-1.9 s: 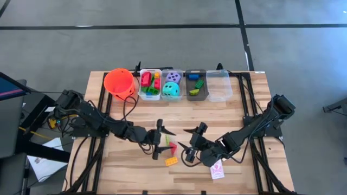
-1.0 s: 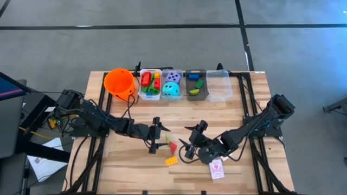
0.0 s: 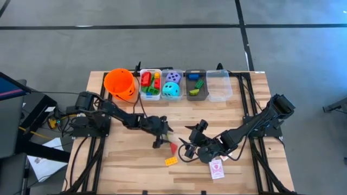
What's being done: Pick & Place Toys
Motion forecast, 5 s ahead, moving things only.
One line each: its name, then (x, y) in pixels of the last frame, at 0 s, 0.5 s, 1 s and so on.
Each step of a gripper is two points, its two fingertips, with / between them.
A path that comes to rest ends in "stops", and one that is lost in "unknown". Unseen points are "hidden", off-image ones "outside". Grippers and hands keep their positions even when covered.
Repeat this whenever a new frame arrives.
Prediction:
lime green toy brick: (168, 140) (158, 145) (155, 146) (155, 145) (155, 145) (155, 145) (156, 145) (159, 139) (164, 131) (173, 115) (189, 85)
robot's left gripper: (172, 133)/(170, 143) (166, 139)/(163, 148) (159, 143)/(154, 152) (159, 139)/(154, 149) (155, 140)/(151, 150) (156, 141)/(152, 150) (159, 143)/(155, 152) (160, 144)/(157, 151) (164, 142)/(162, 147) (184, 113)/(184, 118) (198, 80)/(200, 85)

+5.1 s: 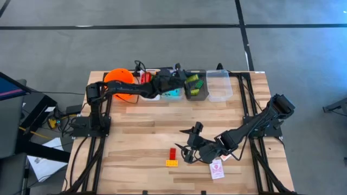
lime green toy brick: (192, 79) (200, 79) (200, 82) (199, 87) stops
red toy brick: (172, 154) (172, 154) (172, 154) (172, 154) (172, 154) (172, 154) (172, 154) (172, 154) (172, 153) (171, 147) (170, 146)
robot's left gripper: (199, 75)/(200, 80) (208, 75)/(210, 79) (207, 73)/(210, 80) (206, 85)/(205, 94) (167, 147)/(159, 155) (161, 145)/(161, 156) (173, 144)/(175, 155) (170, 139)/(175, 151) (170, 143)/(175, 155) (165, 142)/(169, 153) (157, 140)/(163, 150)
robot's right gripper: (175, 143)/(180, 131) (173, 140)/(178, 128) (174, 140)/(178, 128) (175, 144)/(179, 131) (178, 146)/(183, 135) (183, 157)/(186, 145) (187, 155)/(190, 143) (189, 153)/(194, 141) stops

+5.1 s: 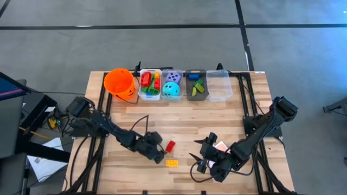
red toy brick: (170, 146) (170, 146) (170, 145) (169, 144) (169, 144) (168, 143) (168, 144) (168, 147) (168, 150) (174, 156) (174, 159)
robot's left gripper: (161, 143)/(167, 153) (167, 142)/(173, 151) (162, 140)/(168, 149) (160, 139)/(166, 148) (164, 138)/(169, 148) (169, 140)/(172, 145) (171, 157)/(170, 162) (171, 152)/(170, 158) (172, 150)/(171, 155) (178, 158)/(176, 162) (179, 158)/(177, 163)
robot's right gripper: (190, 153)/(194, 141) (190, 153)/(194, 141) (190, 153)/(194, 141) (190, 153)/(194, 141) (190, 153)/(194, 141) (190, 153)/(194, 141) (188, 151)/(192, 139) (176, 157)/(176, 149) (173, 157)/(174, 150) (172, 156)/(172, 148) (170, 162)/(170, 154)

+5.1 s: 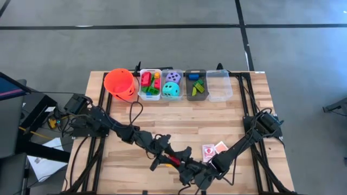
red toy brick: (174, 160) (173, 159) (173, 158) (186, 124) hidden (198, 92) stops
robot's left gripper: (179, 158)/(177, 163) (178, 159)/(176, 164) (170, 151)/(164, 163) (159, 114)/(162, 127) (151, 103)/(157, 113) (149, 100)/(156, 109) (158, 114)/(161, 124) (172, 150)/(170, 162) (176, 158)/(175, 171) (177, 159)/(177, 171) (174, 159)/(174, 166)
robot's right gripper: (170, 162)/(169, 154) (169, 159)/(169, 154) (170, 156)/(170, 151) (178, 130)/(182, 124) (200, 86)/(207, 82) (195, 78)/(198, 76) (186, 108)/(187, 106) (196, 143)/(198, 140) stops

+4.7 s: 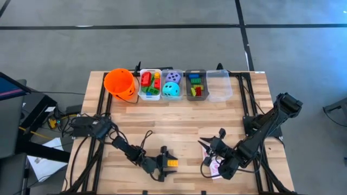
yellow toy brick: (172, 163) (172, 162) (176, 148) (176, 144) (177, 142) (180, 142) (187, 141) (190, 142) (188, 143) (187, 144) (187, 140)
robot's left gripper: (176, 159)/(175, 170) (175, 160)/(175, 164) (183, 146)/(183, 150) (182, 144)/(181, 148) (183, 143)/(181, 147) (186, 141)/(185, 145) (194, 142)/(193, 146) (195, 144)/(193, 148) (193, 148)/(192, 151) (193, 149)/(191, 152) (194, 143)/(191, 150)
robot's right gripper: (198, 141)/(200, 138) (198, 142)/(199, 139) (193, 144)/(194, 141) (191, 146)/(192, 143) (187, 149)/(188, 140) (185, 150)/(186, 138) (185, 151)/(186, 139) (185, 149)/(186, 139) (185, 149)/(186, 141) (185, 149)/(186, 141) (185, 144)/(186, 140)

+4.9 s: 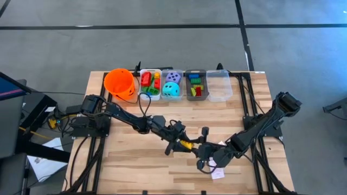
yellow toy brick: (187, 145) (190, 124) (191, 95) hidden (198, 81) stops
robot's left gripper: (194, 145)/(192, 151) (177, 127)/(176, 137) (172, 109)/(175, 119) (166, 110)/(170, 120) (169, 111)/(173, 120) (174, 127)/(173, 138) (189, 130)/(190, 139) (199, 135)/(201, 141) (200, 140)/(202, 147) (202, 139)/(205, 147) (205, 147)/(207, 155)
robot's right gripper: (185, 146)/(185, 142) (188, 136)/(189, 132) (191, 98)/(193, 95) (195, 80)/(200, 77) (193, 108)/(198, 100) (196, 140)/(203, 131) (199, 145)/(205, 135) (202, 151)/(207, 141) stops

